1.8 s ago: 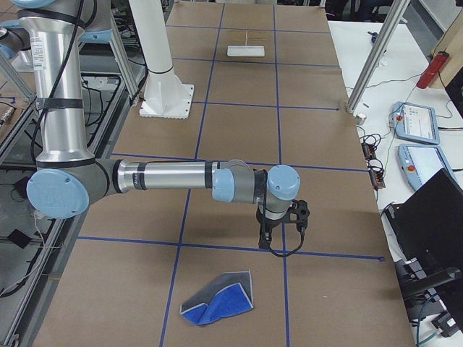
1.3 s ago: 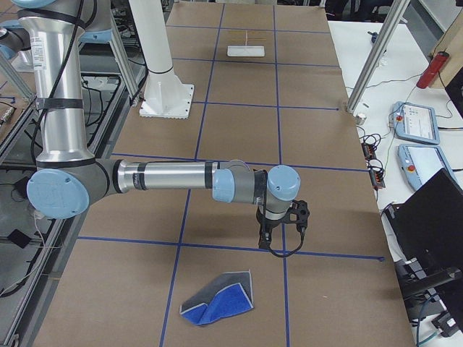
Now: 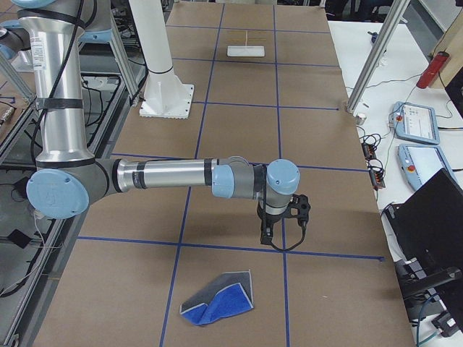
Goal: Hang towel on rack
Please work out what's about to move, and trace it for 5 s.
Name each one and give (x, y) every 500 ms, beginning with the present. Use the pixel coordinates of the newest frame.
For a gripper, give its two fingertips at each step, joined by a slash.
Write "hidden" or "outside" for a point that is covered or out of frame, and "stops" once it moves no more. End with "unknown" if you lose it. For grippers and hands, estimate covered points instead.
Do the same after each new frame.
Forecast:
blue and grey towel: (221, 299) (221, 299) (221, 299) (221, 299) (221, 299) (221, 299) (221, 299) (219, 300) (228, 279) (250, 223) (273, 168)
robot's right gripper: (265, 214)/(264, 239) (269, 212)/(269, 237) (262, 245)/(264, 271) (254, 274)/(256, 301) (247, 279)/(249, 307) (246, 284)/(249, 311) (245, 287)/(248, 314) (243, 293)/(245, 311) (257, 295)/(257, 296) (292, 257)/(292, 259) (309, 156)/(310, 157)

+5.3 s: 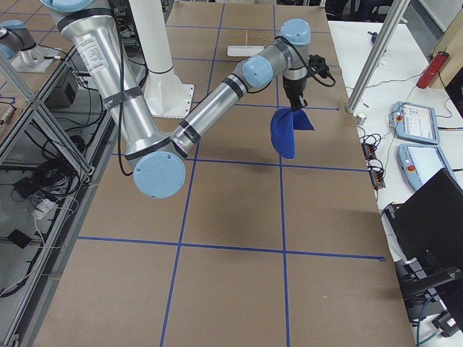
blue and grey towel: (288, 130) (279, 118) (269, 106) (260, 94) (259, 93) (258, 93) (261, 90) (268, 80) (267, 67) (261, 51) (256, 36)
robot's left gripper: (275, 2)/(277, 6) (280, 30)/(285, 34) (274, 52)/(281, 56) (266, 75)/(273, 77) (264, 77)/(272, 79) (264, 80)/(272, 82) (266, 85)/(267, 85) (272, 74)/(272, 74) (267, 52)/(268, 52) (265, 36)/(265, 36) (258, 27)/(258, 27)
robot's right gripper: (293, 110)/(294, 111) (267, 84)/(267, 84) (260, 78)/(261, 79) (260, 77)/(261, 77) (259, 77)/(260, 77) (259, 77)/(260, 77) (259, 77)/(260, 77) (259, 78)/(265, 82) (266, 90)/(278, 99) (278, 109)/(291, 121) (280, 125)/(292, 139)

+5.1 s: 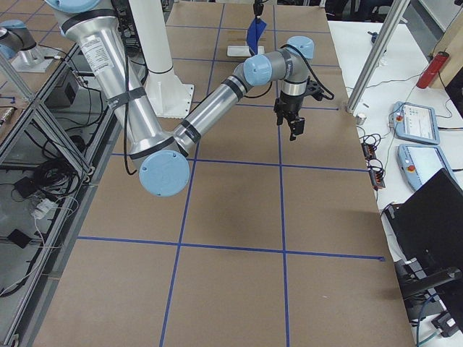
robot's left gripper: (257, 26)/(257, 26) (248, 21)/(248, 21) (247, 20)/(247, 20) (247, 21)/(247, 21) (249, 15)/(250, 18) (256, 8)/(258, 12) (261, 6)/(262, 11) (262, 4)/(262, 9) outside stops
robot's right gripper: (280, 126)/(292, 140) (278, 131)/(291, 145) (277, 134)/(289, 148) (277, 135)/(289, 149) (276, 141)/(288, 156) (270, 173)/(281, 191) (263, 228)/(270, 253) (257, 238)/(264, 264) (263, 226)/(266, 253) stops

